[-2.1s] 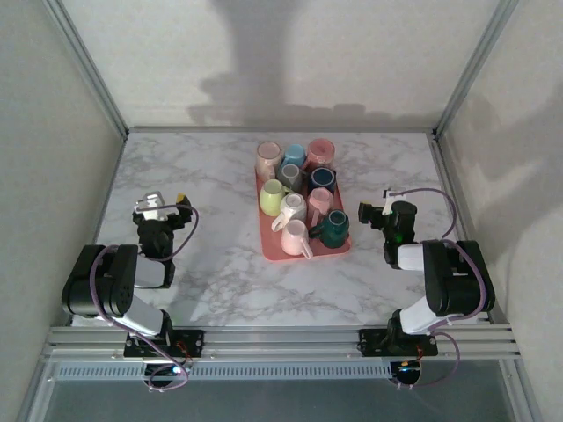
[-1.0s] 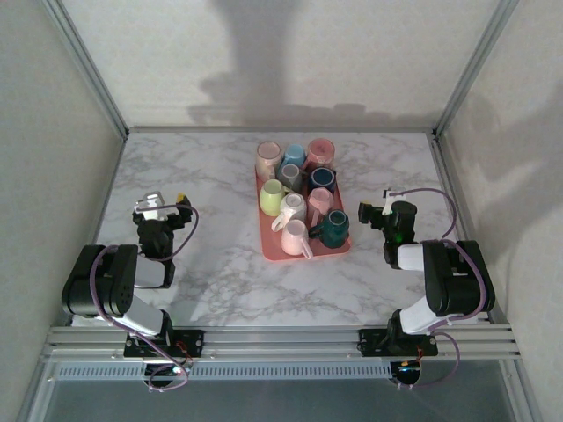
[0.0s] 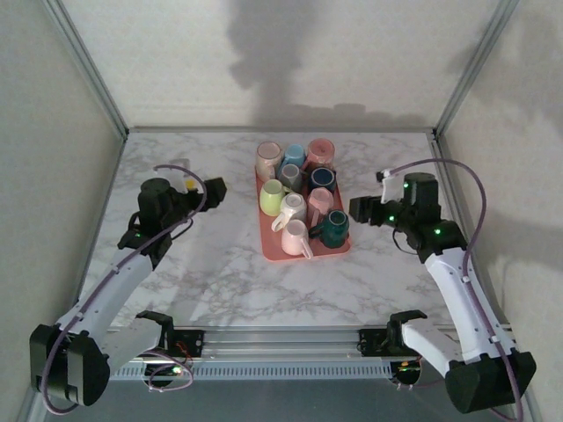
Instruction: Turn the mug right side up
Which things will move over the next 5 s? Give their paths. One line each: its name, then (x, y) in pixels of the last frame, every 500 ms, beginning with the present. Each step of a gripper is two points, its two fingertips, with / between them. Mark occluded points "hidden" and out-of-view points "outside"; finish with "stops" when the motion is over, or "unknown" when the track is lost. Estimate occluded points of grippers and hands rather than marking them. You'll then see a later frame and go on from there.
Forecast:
pale pink mug: (296, 238) (296, 238) (296, 238) (296, 238) (296, 238) (294, 234) (291, 224) (286, 190) (285, 162) (281, 157) (278, 156)
robot's left gripper: (194, 182)/(220, 179) (224, 215)/(243, 214) (224, 225)/(242, 223) (224, 225)/(242, 223) (225, 225)/(243, 223) (224, 225)/(243, 223) (224, 223)/(240, 220) (236, 218)/(241, 216) (258, 211)/(255, 210) (265, 194)/(259, 192) (278, 184)/(272, 181)
robot's right gripper: (351, 203)/(368, 201) (314, 254)/(327, 248) (306, 255)/(318, 248) (302, 256)/(312, 249) (304, 250)/(309, 246) (305, 250)/(308, 248) (302, 241)/(306, 239) (293, 208)/(296, 207) (288, 182)/(290, 181) (282, 178)/(284, 178) (280, 180)/(282, 179)

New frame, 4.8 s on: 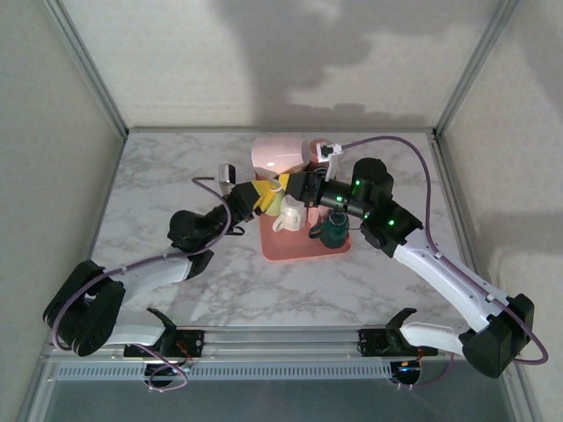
pale pink mug: (279, 156) (277, 156) (275, 156) (269, 156) (272, 159) (241, 150) (193, 159) hidden hidden hidden hidden
robot's left gripper: (276, 188)/(270, 185) (279, 184)/(275, 182) (274, 182)/(274, 182) (267, 182)/(267, 182) (265, 183)/(266, 183) (240, 171)/(243, 171) (198, 177)/(200, 176) (173, 169)/(176, 168) (170, 173)/(172, 172) (167, 175)/(176, 172) (165, 178)/(178, 173)
robot's right gripper: (280, 178)/(282, 178) (277, 179)/(279, 179) (277, 178)/(278, 178) (275, 173)/(281, 174) (289, 177)/(299, 178) (309, 193)/(326, 191) (308, 197)/(326, 194) (307, 196)/(326, 194) (307, 196)/(325, 194) (305, 197)/(324, 195) (312, 198)/(331, 195)

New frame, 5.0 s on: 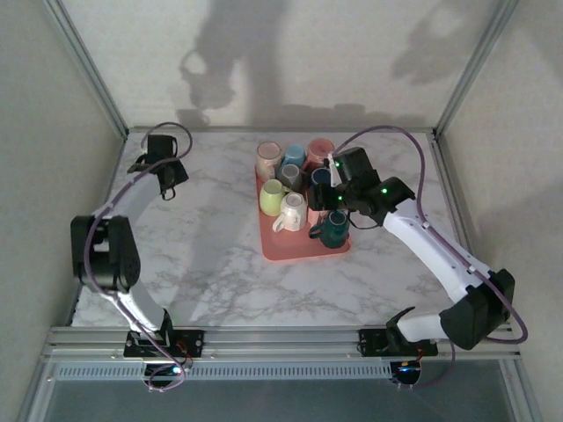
robot's left gripper: (165, 179)/(178, 173) (207, 197)/(219, 194) (218, 207)/(229, 205) (219, 206)/(230, 203) (220, 209)/(231, 207) stops
robot's right gripper: (312, 197)/(331, 195) (334, 216)/(357, 219) (325, 221)/(355, 229) (322, 224)/(350, 231) (325, 226)/(348, 226) (327, 222)/(353, 217) (327, 218)/(343, 225) (317, 224)/(330, 239) (321, 223)/(332, 238) (322, 228)/(331, 238) (329, 235)/(336, 240)

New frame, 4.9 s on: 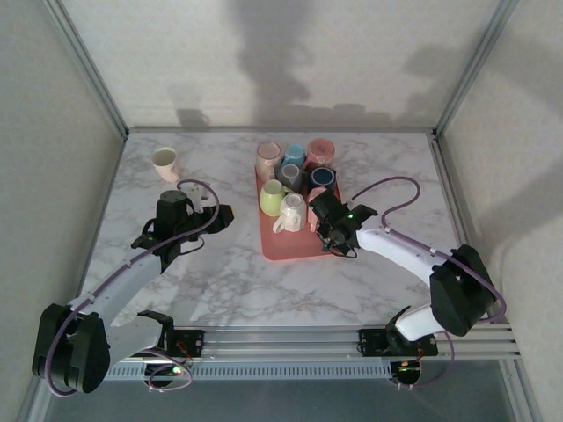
dark green mug: (334, 231) (333, 231) hidden hidden (340, 225) (340, 211) (326, 189) (301, 174) (289, 164) (279, 158) (277, 163)
robot's left gripper: (222, 212)/(232, 210) (222, 213)/(232, 211) (222, 214)/(232, 212) (221, 214)/(232, 212) (227, 215)/(237, 213) (235, 210)/(242, 208) (242, 203)/(244, 200) (261, 200)/(258, 198) (272, 199)/(267, 196) (280, 193)/(274, 190) (279, 186)/(277, 185)
robot's right gripper: (328, 233)/(335, 239) (327, 236)/(335, 241) (327, 237)/(334, 240) (328, 237)/(332, 238) (332, 238)/(336, 239) (341, 222)/(345, 223) (326, 206)/(331, 206) (300, 191)/(303, 191) (284, 180)/(287, 180) (280, 177)/(282, 178) (278, 183)/(280, 184)

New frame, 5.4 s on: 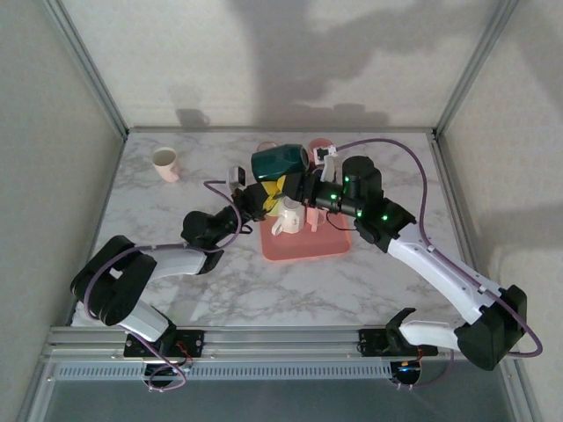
dark green mug: (279, 164) (275, 162) (252, 164) (229, 166) hidden hidden hidden hidden (198, 164) stops
robot's left gripper: (280, 187)/(278, 185) (276, 185)/(275, 184) (268, 182)/(270, 181) (240, 184)/(243, 183) (202, 183)/(206, 182) (199, 173)/(202, 173) (198, 176)/(202, 175) (195, 175)/(205, 174) (186, 169)/(200, 166) (204, 195)/(216, 193) (214, 209)/(224, 207)
robot's right gripper: (279, 182)/(284, 184) (291, 176)/(303, 180) (303, 183)/(319, 185) (297, 192)/(316, 192) (289, 188)/(308, 187) (287, 191)/(305, 189) (286, 192)/(305, 191) (286, 192)/(305, 190) (306, 195)/(327, 195) (318, 206)/(339, 209) (314, 220)/(331, 222)

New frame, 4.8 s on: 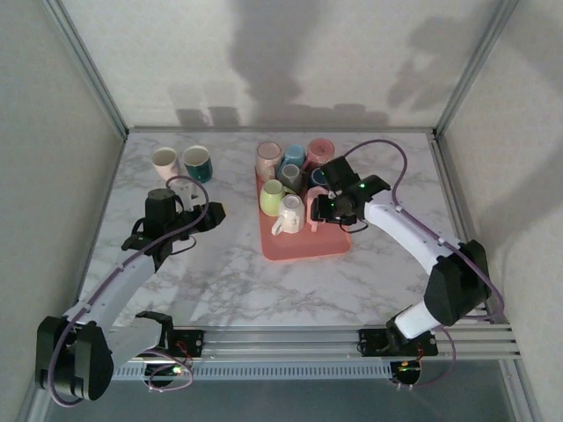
salmon pink faceted mug: (317, 206) (317, 206) (318, 207) (318, 207) (317, 203) (317, 198) (315, 191) (306, 179) (294, 172) (285, 169) (282, 169)
robot's left gripper: (213, 210)/(223, 208) (215, 211)/(225, 209) (216, 210)/(225, 208) (216, 210)/(225, 208) (216, 210)/(225, 208) (219, 210)/(227, 207) (237, 204)/(243, 202) (255, 201)/(257, 198) (269, 205)/(270, 202) (280, 199)/(279, 196) (283, 191)/(282, 189)
robot's right gripper: (317, 215)/(334, 217) (312, 220)/(326, 221) (317, 219)/(325, 220) (317, 220)/(325, 220) (321, 220)/(322, 220) (323, 217)/(326, 217) (326, 205)/(329, 205) (314, 197)/(316, 197) (297, 188)/(299, 188) (289, 188)/(291, 189) (285, 189)/(286, 189)

